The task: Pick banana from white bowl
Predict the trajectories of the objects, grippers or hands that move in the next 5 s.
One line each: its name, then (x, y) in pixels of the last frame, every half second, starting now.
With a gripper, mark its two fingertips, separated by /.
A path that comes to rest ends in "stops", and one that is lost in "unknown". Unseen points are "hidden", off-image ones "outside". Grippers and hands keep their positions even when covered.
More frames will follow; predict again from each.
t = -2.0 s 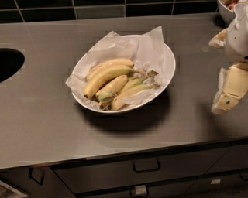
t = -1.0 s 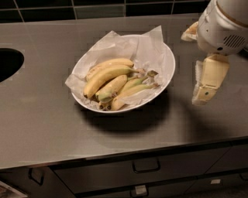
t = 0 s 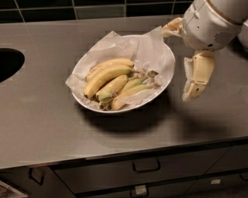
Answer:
robot gripper: (162, 34)/(185, 100) (141, 32)/(178, 90) (121, 29)/(172, 79) (118, 25)/(167, 77) (105, 26)/(157, 73) (87, 29)/(143, 69) (71, 36)/(134, 70) (73, 40)/(138, 75) (76, 45)/(141, 81) (79, 53)/(138, 86) (88, 70)/(132, 95)

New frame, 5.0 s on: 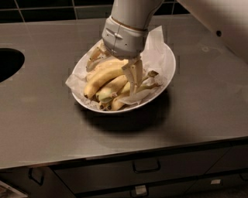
yellow banana with green stem: (112, 89) (112, 89) (112, 89) (112, 89) (111, 89) (111, 89) (112, 90) (114, 93) (116, 94) stops
robot gripper: (88, 70)/(132, 95) (89, 77)/(130, 98) (90, 81)/(123, 96) (90, 82)/(116, 95) (86, 82)/(114, 96) (86, 83)/(112, 96) (88, 86)/(111, 99) (96, 93)/(114, 102) (100, 96)/(116, 104) stops

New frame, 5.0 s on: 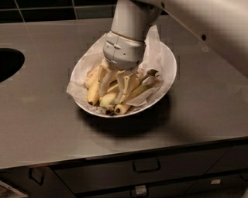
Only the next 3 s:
yellow banana with green stem: (117, 93) (117, 93) (121, 91) (126, 88) (128, 84) (130, 83) (127, 77)
robot gripper: (101, 96)/(117, 103) (102, 93)/(117, 102) (106, 88)/(123, 99) (113, 81)/(133, 95) (117, 73)/(139, 88) (120, 70)/(144, 84) (118, 63)/(142, 79)

